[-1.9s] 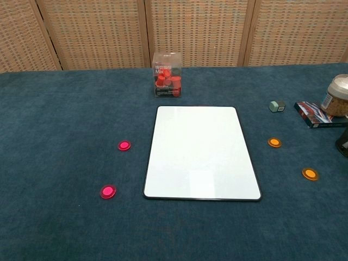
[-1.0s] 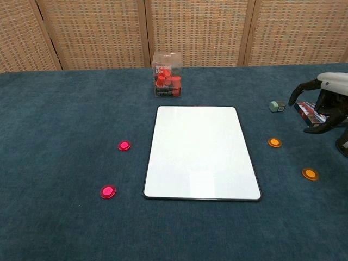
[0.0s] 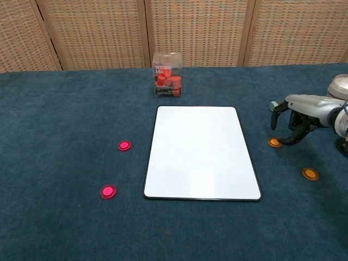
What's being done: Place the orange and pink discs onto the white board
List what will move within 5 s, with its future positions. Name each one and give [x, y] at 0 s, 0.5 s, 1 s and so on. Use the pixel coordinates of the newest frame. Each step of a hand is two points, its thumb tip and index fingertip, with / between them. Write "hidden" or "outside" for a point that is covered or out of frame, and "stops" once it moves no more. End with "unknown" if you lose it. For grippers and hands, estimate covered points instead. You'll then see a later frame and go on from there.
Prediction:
orange disc: [275, 142] [275, 142] [275, 142] [275, 144] [248, 128] [220, 137] [208, 141] stops
right robot hand: [278, 140]/[273, 129] [276, 146]/[270, 134] [277, 148]/[271, 137] [277, 149]/[272, 139] [256, 131]/[251, 119] [261, 131]/[252, 113] [298, 151]/[288, 132] [322, 172]/[310, 154] [319, 180]/[307, 161] [314, 182]/[303, 164] [313, 183]/[302, 167]

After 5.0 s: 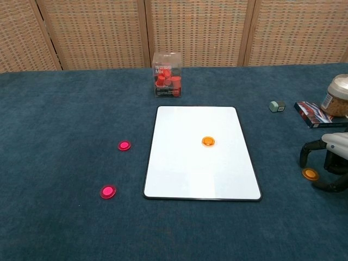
orange disc: [310, 174] [312, 176] [282, 152] [229, 147] [213, 162] stops
left robot hand: outside outside outside outside outside outside outside [12, 113]/[44, 87] [73, 135]/[94, 111] [100, 147]/[114, 127] [112, 146]/[122, 133]
right robot hand: [313, 183]/[302, 167] [312, 183]/[305, 170] [282, 160]/[276, 146] [231, 153]/[223, 135] [232, 150]/[214, 113] [269, 121]/[251, 78] outside outside outside outside outside

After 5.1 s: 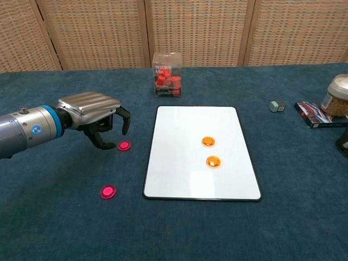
pink disc: [124, 145] [124, 145] [124, 145] [124, 144] [128, 137] [148, 129] [160, 138] [164, 142] stops
left robot hand: [115, 145]/[124, 134] [116, 149]/[126, 137] [119, 151]/[130, 140] [120, 150]/[130, 140] [125, 143]/[133, 133] [141, 131]/[152, 119] [146, 130]/[161, 114] [116, 136]/[134, 121] [76, 182]/[96, 170] [89, 194]/[111, 179] [94, 197]/[120, 180]

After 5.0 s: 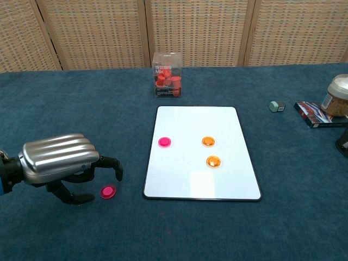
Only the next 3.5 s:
pink disc: [108, 191] [107, 192] [109, 185] [119, 164] [149, 155] [160, 156] [162, 158] [164, 160]
left robot hand: [94, 197]/[120, 180] [97, 200]/[118, 185] [103, 192]/[119, 182] [114, 172]/[128, 161] [144, 162]/[157, 152] [156, 162]/[167, 152] [159, 164]/[169, 155] [159, 161]/[175, 146]

